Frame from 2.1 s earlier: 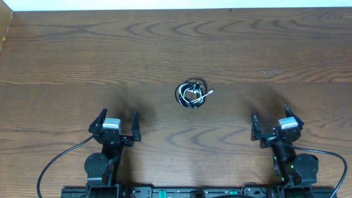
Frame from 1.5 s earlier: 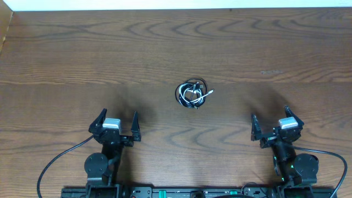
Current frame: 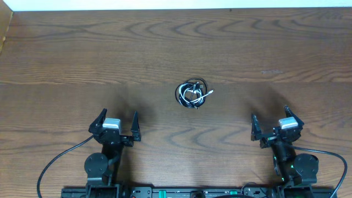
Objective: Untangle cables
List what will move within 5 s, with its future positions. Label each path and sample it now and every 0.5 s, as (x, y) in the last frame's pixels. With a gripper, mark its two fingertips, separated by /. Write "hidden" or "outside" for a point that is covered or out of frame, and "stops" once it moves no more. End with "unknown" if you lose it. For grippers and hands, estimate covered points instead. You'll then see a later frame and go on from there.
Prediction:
white cable: (193, 95) (193, 95) (193, 95) (193, 95) (193, 95) (193, 95) (193, 95) (193, 95) (193, 95) (194, 99) (196, 109)
thin black cable: (193, 93) (193, 93) (193, 93) (193, 93) (193, 93) (193, 93) (193, 93) (193, 93) (193, 93) (194, 97) (196, 106)
thick black cable: (191, 92) (191, 92) (191, 92) (191, 92) (191, 92) (191, 92) (191, 92) (191, 92) (191, 92) (193, 95) (197, 104)
robot's left gripper: (109, 112)/(137, 116) (109, 112)/(137, 116) (109, 112)/(137, 116) (113, 116)/(139, 118) (111, 104)/(138, 105) (114, 112)/(140, 110) (120, 90)/(145, 89) (143, 73)/(167, 73) (168, 87)/(190, 90) (178, 95)/(192, 97) (189, 106)/(190, 106)
robot's right gripper: (252, 114)/(283, 107) (252, 114)/(283, 107) (253, 113)/(283, 107) (257, 113)/(286, 111) (258, 112)/(287, 112) (256, 107)/(285, 107) (253, 107)/(281, 106) (252, 106)/(280, 105) stops

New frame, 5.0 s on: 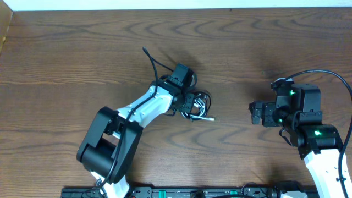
white cable: (196, 109) (206, 113) (216, 116) (224, 119) (225, 120) (221, 121) (212, 123) (214, 129) (218, 124) (222, 121) (210, 112)
thin black cable: (196, 106) (207, 108) (218, 110) (226, 111) (227, 113) (221, 115) (212, 117) (216, 122) (219, 118) (223, 114) (210, 109)
thick black cable: (197, 104) (207, 107) (218, 110) (226, 112) (227, 114) (222, 117) (217, 120) (220, 127) (224, 125) (228, 121) (221, 117)
robot's left gripper: (189, 106)/(190, 106) (204, 110)/(205, 110) (213, 110)/(214, 110) (219, 110)/(220, 110) (219, 111)/(219, 111) (211, 113)/(212, 113) (207, 113)/(208, 113) (218, 125)/(219, 125) (219, 116)/(219, 117) (222, 115)/(222, 115) (191, 101)/(191, 101)
robot's right gripper: (249, 105)/(277, 104) (236, 109)/(259, 106) (227, 116)/(243, 116) (228, 115)/(235, 115) (231, 117)/(232, 117) (234, 121)/(236, 121) (235, 124)/(245, 124) (230, 115)/(239, 114) (231, 117)/(243, 117) (235, 118)/(235, 118) (262, 127)/(262, 127)

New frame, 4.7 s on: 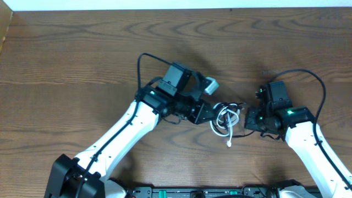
white cable: (225, 120) (200, 107) (180, 98) (197, 115) (208, 125) (207, 126) (206, 128) (206, 128) (207, 122) (210, 120) (211, 122)
thin black cable: (225, 113) (200, 106) (180, 100) (199, 114) (212, 122) (212, 123) (212, 124) (210, 124) (205, 117) (204, 115) (201, 115)
thick black cable: (231, 121) (214, 115) (199, 111) (209, 131) (216, 144) (217, 144) (217, 146) (216, 146) (215, 141) stops
robot's left gripper: (216, 116)/(216, 116) (176, 91)/(177, 91) (179, 91)/(180, 92) (195, 103)/(206, 112) (164, 98)/(181, 102) (180, 107)/(194, 110) (190, 118)/(202, 121) (195, 118)/(196, 118) (199, 103)/(200, 103) (204, 103)/(205, 103) (202, 106)/(203, 106)
robot's right gripper: (252, 122)/(252, 122) (264, 127)/(264, 127) (240, 107)/(261, 113) (229, 113)/(249, 116) (240, 117)/(264, 123) (240, 117)/(264, 123) (240, 117)/(264, 123) (232, 111)/(254, 115) (217, 110)/(232, 108) (218, 115)/(226, 114) (247, 120)/(250, 121)

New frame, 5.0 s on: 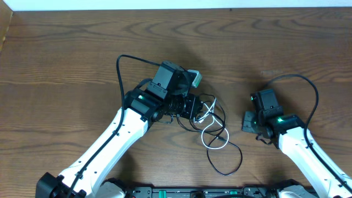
white cable: (211, 122) (212, 125) (222, 134) (219, 129) (219, 124) (221, 124) (221, 125) (221, 126) (227, 131) (227, 129) (224, 127)
thin black cable: (201, 115) (201, 119) (206, 122) (204, 122) (204, 122) stops
thick black cable: (217, 140) (217, 141) (219, 148) (216, 148) (213, 145) stops
robot's left gripper: (202, 106)/(203, 106) (204, 108)/(204, 109) (212, 110)/(213, 110) (187, 105)/(190, 106) (200, 115)/(210, 120) (206, 107)/(215, 113) (206, 104)/(215, 108) (211, 104)/(212, 105) (196, 88)/(197, 88) (188, 94)/(191, 94) (202, 112)/(205, 113)
robot's right gripper: (247, 120)/(250, 121) (209, 112)/(216, 110) (216, 116)/(216, 116) (217, 117)/(217, 117) (215, 110)/(215, 110) (219, 111)/(219, 111) (216, 112)/(216, 112) (216, 112)/(216, 112) (228, 119)/(228, 119) (225, 116)/(225, 116) (220, 112)/(220, 112)

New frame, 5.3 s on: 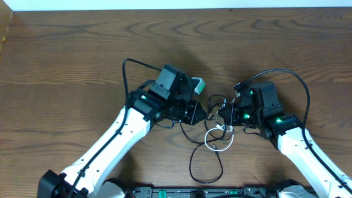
white cable: (223, 126) (218, 127) (218, 129) (221, 134) (219, 131) (218, 127) (222, 133) (232, 138) (247, 134) (231, 121) (218, 119)
thin black cable: (206, 120) (204, 119) (203, 120) (205, 124) (204, 123) (204, 122) (204, 117) (202, 111) (191, 103) (175, 96) (171, 96)
thick black cable: (211, 146) (208, 146) (208, 146) (209, 150) (208, 148) (207, 147) (210, 148) (216, 148) (227, 138) (214, 132) (205, 133)
robot's left gripper: (205, 115)/(208, 116) (202, 113)/(209, 116) (205, 113)/(206, 113) (204, 114)/(205, 114) (189, 98)/(192, 99) (200, 108)/(211, 112) (207, 110)/(208, 111) (190, 95)/(191, 95) (141, 77)/(142, 76) (137, 80)/(147, 77) (165, 95)/(181, 94)
robot's right gripper: (219, 112)/(219, 112) (215, 113)/(215, 113) (213, 114)/(213, 114) (221, 121)/(221, 121) (220, 116)/(220, 116) (214, 115)/(214, 115) (211, 117)/(213, 117) (249, 131)/(250, 131) (273, 131)/(273, 131) (233, 110)/(233, 110) (219, 110)/(219, 110)

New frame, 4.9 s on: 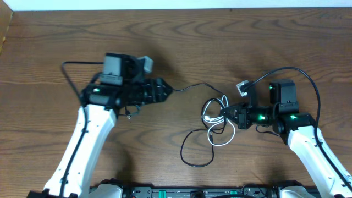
white cable: (218, 119) (222, 122) (227, 125) (228, 126) (229, 126) (230, 126) (230, 127) (230, 125) (228, 121) (225, 120) (223, 119)
thick black cable: (205, 133) (207, 133) (210, 133) (211, 133) (211, 133) (213, 134) (210, 136) (208, 135) (206, 133) (206, 131) (206, 130)
robot's left gripper: (157, 92)/(172, 90) (178, 103)/(194, 103) (182, 102)/(198, 103) (187, 102)/(205, 107) (198, 105)/(215, 111) (209, 113)/(219, 117) (212, 113)/(213, 113) (213, 105)/(214, 105) (216, 100)/(216, 101) (208, 103)/(208, 103) (196, 102)/(197, 102)
robot's right gripper: (221, 111)/(221, 111) (230, 114)/(230, 114) (264, 130)/(267, 131) (256, 126)/(275, 135) (255, 126)/(275, 135) (255, 126)/(275, 135) (251, 121)/(271, 129) (227, 109)/(242, 107) (229, 109)/(239, 107) (242, 114)/(242, 114) (239, 108)/(243, 108)

